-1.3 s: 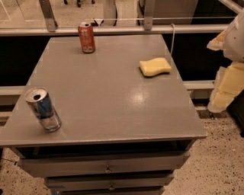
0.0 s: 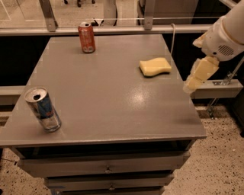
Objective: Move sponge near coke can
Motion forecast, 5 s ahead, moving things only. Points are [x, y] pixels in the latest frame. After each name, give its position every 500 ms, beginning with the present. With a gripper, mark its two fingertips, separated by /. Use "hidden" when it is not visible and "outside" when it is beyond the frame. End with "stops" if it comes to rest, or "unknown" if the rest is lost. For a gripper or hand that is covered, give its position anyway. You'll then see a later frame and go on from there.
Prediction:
yellow sponge: [155, 67] [155, 67] [155, 67] [155, 67] [155, 67] [154, 66] [153, 61] [151, 58] [148, 56] [145, 52] [137, 48]
robot gripper with yellow fingers: [187, 90]/[194, 43] [179, 87]/[188, 47] [170, 84]/[182, 51] [163, 82]/[176, 55] [159, 79]/[168, 58] [157, 73]/[162, 60] [158, 68]/[161, 56] [156, 64]/[159, 53] [153, 62]/[156, 50] [149, 57]/[153, 46] [142, 54]/[145, 42]

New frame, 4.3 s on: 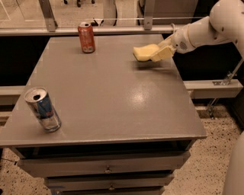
yellow sponge: [148, 53] [140, 50] [132, 47] [124, 46] [116, 44] [112, 46] [110, 46] [109, 46] [108, 45] [109, 50] [109, 50]
robot gripper with yellow fingers: [152, 59]/[155, 47] [145, 55]/[148, 44] [137, 53]/[140, 41] [129, 51]/[132, 40] [121, 49]/[124, 38] [117, 51]/[119, 40] [114, 51]/[117, 40] [113, 51]/[117, 39] [112, 51]/[116, 38] [113, 57]/[124, 31] [126, 56]/[138, 29]

